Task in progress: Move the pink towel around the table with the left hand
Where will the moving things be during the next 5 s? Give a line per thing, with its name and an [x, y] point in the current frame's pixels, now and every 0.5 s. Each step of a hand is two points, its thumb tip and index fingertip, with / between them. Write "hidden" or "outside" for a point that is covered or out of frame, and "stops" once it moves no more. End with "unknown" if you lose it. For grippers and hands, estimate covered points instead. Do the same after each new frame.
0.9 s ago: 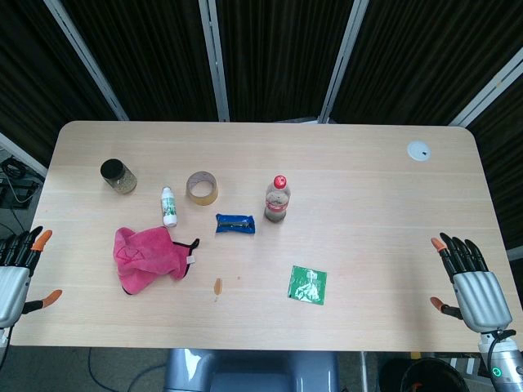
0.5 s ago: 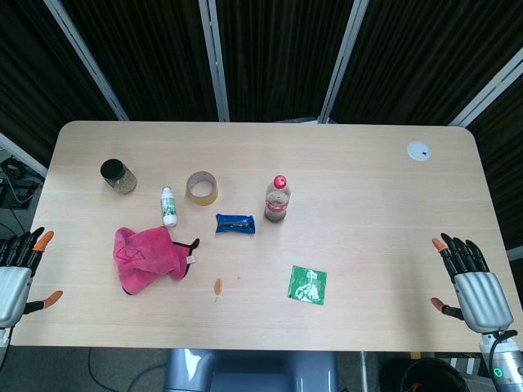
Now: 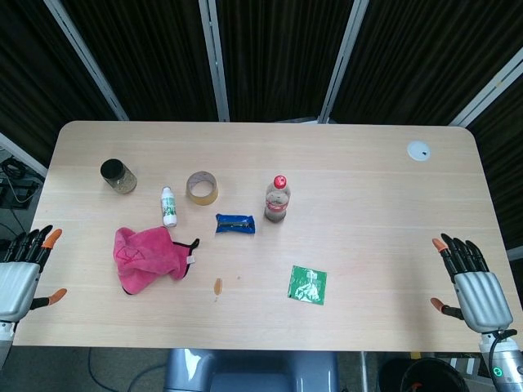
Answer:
pink towel: [150, 257] [150, 257] [151, 257] [152, 257] [176, 254] [214, 267] [222, 274] [212, 271] [184, 262] [201, 267] [229, 272]
left hand: [66, 289]/[61, 229] [95, 279]/[102, 233] [125, 276]/[132, 237] [136, 270]/[142, 247] [162, 263]/[167, 243] [200, 276]/[206, 257] [214, 292]/[219, 276] [192, 290]/[198, 274] [158, 275]/[162, 259] [194, 286]/[200, 270] [228, 292]/[234, 276]
right hand: [431, 298]/[432, 238] [429, 299]/[430, 239] [427, 298]/[428, 238] [426, 296]/[428, 236] [427, 296]/[429, 236] [430, 295]/[433, 235] [433, 296]/[435, 236] [432, 296]/[434, 236] [432, 295]/[433, 236] [433, 293]/[438, 233] [440, 283]/[455, 224]

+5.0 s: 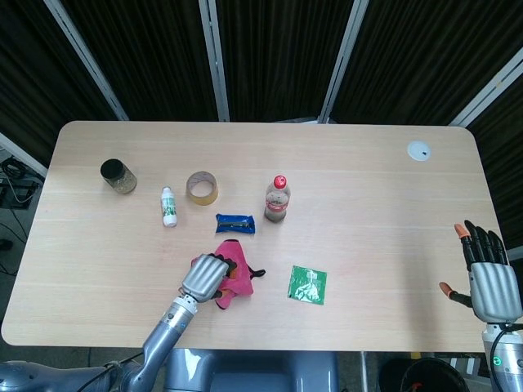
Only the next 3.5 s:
pink towel: [229, 272] [213, 265] [134, 232] [130, 236] [123, 250] [119, 260] [122, 263] [123, 265]
left hand: [228, 292]/[234, 276] [186, 274]/[190, 256] [117, 234]/[120, 216] [105, 238]/[108, 216] [96, 251]/[99, 204] [95, 259]/[99, 198] [105, 258]/[111, 198] [110, 257]/[118, 198]
right hand: [440, 283]/[455, 224] [439, 285]/[453, 226] [437, 286]/[449, 227] stops

